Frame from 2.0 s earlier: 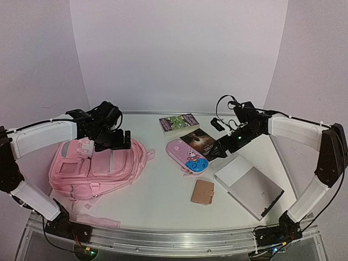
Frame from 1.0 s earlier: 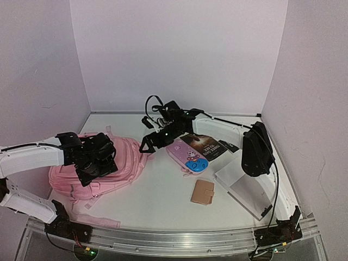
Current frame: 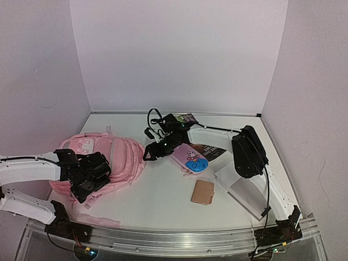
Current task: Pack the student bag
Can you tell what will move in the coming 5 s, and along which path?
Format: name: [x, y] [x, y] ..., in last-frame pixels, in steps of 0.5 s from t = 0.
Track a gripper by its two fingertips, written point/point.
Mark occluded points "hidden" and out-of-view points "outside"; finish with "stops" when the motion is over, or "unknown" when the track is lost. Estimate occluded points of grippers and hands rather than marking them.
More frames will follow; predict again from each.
pink backpack: [98, 165] [99, 165] [102, 164] [108, 156] [118, 150] [123, 148] [122, 150] [121, 154] [124, 156] stops
left gripper: [82, 203]/[109, 181] [82, 204]/[108, 180] [85, 203]/[108, 179] [83, 189]/[105, 169] [79, 177]/[103, 157] [78, 175]/[103, 154] [79, 177]/[104, 156] [80, 174]/[105, 155] [75, 163]/[103, 145] [93, 162]/[124, 156] [85, 163]/[118, 158]
right gripper: [144, 159]/[155, 159] [137, 150]/[148, 152] [143, 155]/[146, 156] [147, 160]/[149, 161] [145, 161]/[155, 161] [148, 154]/[160, 154] [145, 160]/[157, 160] [142, 168]/[155, 167] [159, 142]/[174, 142] [160, 148]/[175, 149] [157, 159]/[171, 158]

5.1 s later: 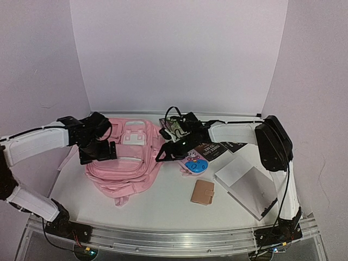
pink backpack: [124, 156] [124, 156] [124, 156] [124, 155] [125, 154] [125, 154] [125, 154] [124, 151] [123, 145] [125, 145] [127, 144]
left gripper: [82, 164]/[115, 158] [75, 172]/[105, 158] [75, 172]/[103, 155] [77, 167]/[102, 151] [81, 169]/[105, 153] [80, 175]/[103, 159] [75, 176]/[92, 160] [88, 160]/[91, 157] [86, 145]/[88, 142] [89, 145]/[91, 142] [92, 144]/[95, 141]
right gripper: [156, 160]/[170, 160] [144, 171]/[157, 171] [143, 172]/[155, 173] [144, 172]/[155, 172] [144, 171]/[156, 172] [145, 171]/[156, 171] [145, 170]/[156, 171] [146, 170]/[158, 170] [150, 169]/[162, 168] [137, 145]/[153, 147] [116, 153]/[134, 156]

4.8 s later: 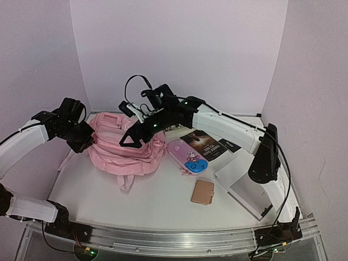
pink backpack: [127, 144] [128, 143] [131, 143] [134, 139] [136, 134] [137, 134] [137, 133] [138, 133] [135, 133] [132, 134] [130, 136]
purple and green book: [179, 124] [179, 124] [181, 123] [183, 121] stops
left gripper: [91, 144]/[94, 141] [94, 144]/[96, 141] [78, 154]/[94, 134] [71, 162]/[93, 135] [81, 159]/[96, 142] [99, 146]/[102, 141] [103, 147]/[105, 143] [104, 146]/[106, 144] [101, 144]/[102, 142] [99, 150]/[100, 148] [105, 152]/[105, 150]
right gripper: [120, 145]/[139, 147] [112, 163]/[128, 166] [125, 160]/[132, 161] [135, 150]/[138, 151] [140, 139]/[142, 140] [140, 138]/[142, 139] [140, 137]/[142, 138] [140, 136]/[142, 138] [140, 136]/[142, 137] [140, 136]/[142, 137] [139, 138]/[141, 139]

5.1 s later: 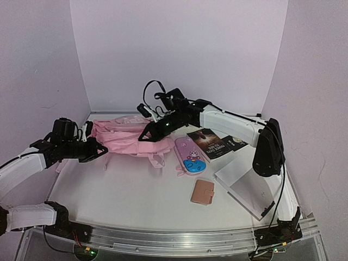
pink backpack: [129, 136] [129, 138] [128, 141] [128, 141] [129, 142] [126, 144] [130, 145] stops
left gripper: [107, 152]/[107, 150] [125, 152]/[126, 151] [134, 158]/[135, 156] [134, 158]/[135, 157] [135, 162]/[136, 161] [127, 163]/[127, 161] [136, 162]/[138, 157] [116, 153]/[123, 144] [111, 157]/[115, 150] [110, 158]/[113, 152] [109, 159]/[112, 153]
right gripper: [138, 139]/[140, 140] [138, 142]/[140, 143] [138, 150]/[140, 151] [137, 151]/[139, 152] [136, 156]/[139, 157] [129, 159]/[132, 160] [136, 163]/[139, 164] [139, 166]/[145, 167] [140, 169]/[153, 170] [133, 175]/[141, 181] [128, 175]/[135, 184]

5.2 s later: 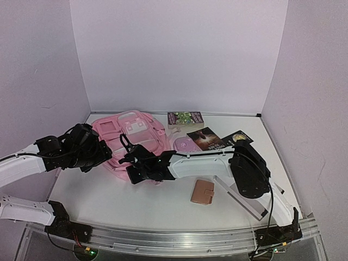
left gripper: [109, 159]/[112, 153] [108, 159]/[111, 154] [108, 162]/[110, 157] [108, 163]/[111, 158] stops
right gripper: [128, 173]/[134, 183] [132, 176]/[138, 185] [133, 174]/[140, 183] [133, 178]/[139, 187] [132, 180]/[138, 190] [132, 177]/[139, 188] [133, 172]/[140, 182] [134, 166]/[140, 176] [134, 168]/[140, 178] [133, 168]/[139, 178] [133, 171]/[139, 181]

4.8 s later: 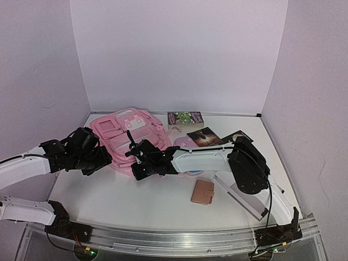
pink backpack: [131, 142] [131, 142] [131, 144] [130, 145] [130, 146] [130, 147] [129, 152] [124, 154] [123, 156] [124, 158] [125, 160]
left gripper: [110, 163]/[112, 159] [113, 164]/[115, 159] [121, 166]/[125, 160] [122, 175]/[129, 166] [121, 178]/[130, 168] [119, 179]/[131, 168] [103, 174]/[115, 160] [114, 179]/[129, 169] [116, 180]/[131, 170] stops
right gripper: [132, 170]/[138, 180] [135, 173]/[141, 183] [138, 171]/[146, 176] [140, 172]/[144, 174] [140, 173]/[143, 174] [140, 173]/[143, 175] [151, 167]/[153, 168] [149, 171]/[151, 172] [153, 168]/[155, 170] [159, 165]/[160, 166] [164, 162]/[165, 163]

